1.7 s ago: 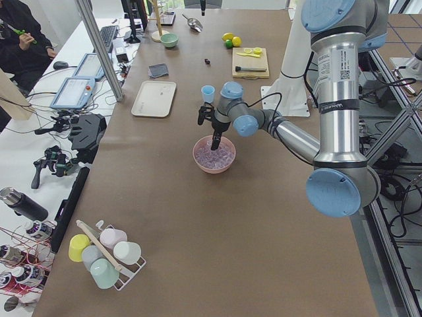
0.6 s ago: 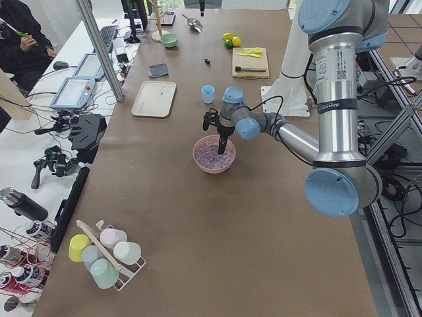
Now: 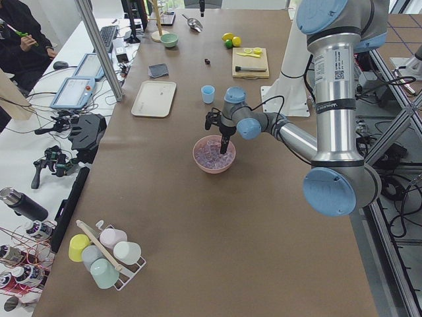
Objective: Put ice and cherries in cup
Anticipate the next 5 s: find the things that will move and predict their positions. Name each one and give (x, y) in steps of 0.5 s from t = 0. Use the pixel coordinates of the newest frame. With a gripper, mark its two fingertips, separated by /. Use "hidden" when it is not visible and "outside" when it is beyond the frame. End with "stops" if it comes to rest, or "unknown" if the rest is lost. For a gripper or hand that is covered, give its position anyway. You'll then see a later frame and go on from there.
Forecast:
clear ice cube: (224, 163) (224, 163) (224, 163) (224, 163) (224, 163) (224, 163) (225, 164) (225, 164) (225, 162) (222, 157) (218, 153)
robot's left gripper: (222, 154)/(225, 140) (222, 154)/(225, 140) (222, 158)/(226, 144) (222, 163)/(226, 149) (224, 163)/(228, 149) (225, 163)/(230, 149) (226, 164)/(230, 150) (226, 163)/(230, 151) (227, 161)/(229, 154) (226, 159)/(229, 152) (223, 155)/(226, 148)

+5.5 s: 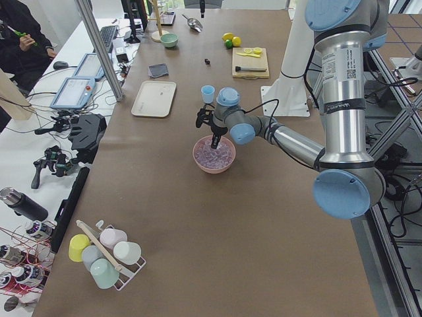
clear ice cube: (214, 149) (205, 117) (200, 94) (201, 90) (202, 86) hidden hidden hidden hidden hidden hidden
robot's left gripper: (214, 148)/(216, 141) (202, 119)/(205, 112) (201, 90)/(204, 84) (199, 87)/(201, 81) (204, 86)/(206, 79) (206, 87)/(208, 81) (206, 89)/(208, 83) (205, 91)/(209, 82) (203, 90)/(208, 77) (190, 96)/(194, 82) (171, 103)/(178, 87)
robot's right gripper: (203, 19)/(202, 14) (203, 19)/(202, 14) (204, 19)/(203, 14) (203, 19)/(202, 14) (203, 19)/(202, 14) (203, 19)/(202, 14) (202, 19)/(201, 14) (202, 19)/(201, 14) (201, 19)/(200, 13) (200, 21)/(199, 16) (199, 31)/(201, 26)

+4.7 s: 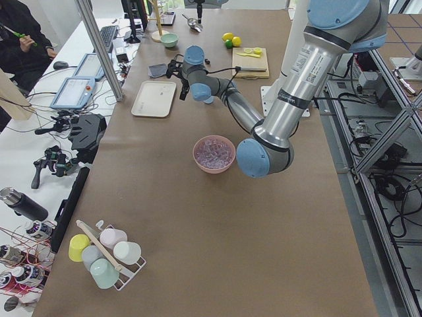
robot's left gripper: (183, 99)/(188, 84) (165, 108)/(173, 92) (161, 120)/(169, 102) (161, 123)/(170, 105) stops
robot's right gripper: (200, 24)/(200, 19) (200, 36)/(202, 30) (204, 51)/(208, 45) (205, 60)/(210, 54) (202, 58)/(208, 52) (201, 60)/(206, 53) (202, 62)/(207, 55) (203, 63)/(208, 57) stops

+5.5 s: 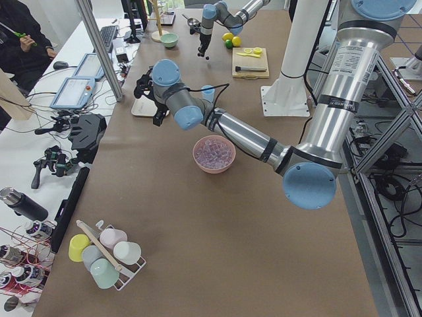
pair of dark cherries: (204, 57) (203, 62) (202, 67) (202, 72) (204, 79) (206, 83) (208, 86) (207, 89) stops
robot's left gripper: (160, 123)/(169, 105) (160, 123)/(169, 105) (160, 125)/(169, 107) (162, 132)/(170, 114) (164, 143)/(172, 125) (165, 147)/(172, 129) (165, 148)/(173, 129) (166, 148)/(173, 129) (166, 159)/(175, 140) (161, 175)/(172, 157) (162, 188)/(172, 169)
robot's right gripper: (203, 57)/(203, 57) (199, 55)/(199, 55) (198, 64)/(199, 64) (203, 75)/(203, 75) (206, 81)/(206, 81) (208, 85)/(208, 85) (209, 87)/(209, 87) (208, 86)/(209, 84) (204, 73)/(206, 69) (198, 54)/(200, 49) (200, 34)/(199, 27)

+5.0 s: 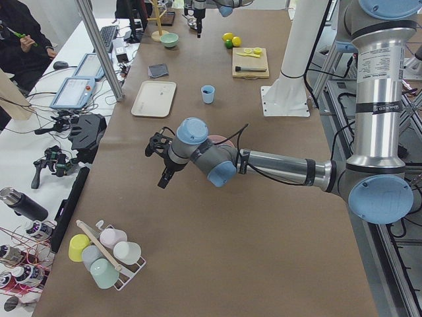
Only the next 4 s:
robot's left gripper: (162, 187)/(172, 168) (161, 200)/(170, 180) (169, 220)/(176, 198) (172, 227)/(179, 204) (173, 225)/(180, 202) (171, 211)/(178, 190) (173, 205)/(181, 184) (177, 208)/(184, 187) (178, 210)/(185, 188)
robot's right gripper: (200, 36)/(199, 29) (205, 17)/(203, 11) (211, 10)/(210, 5) (212, 4)/outside (214, 1)/outside stops

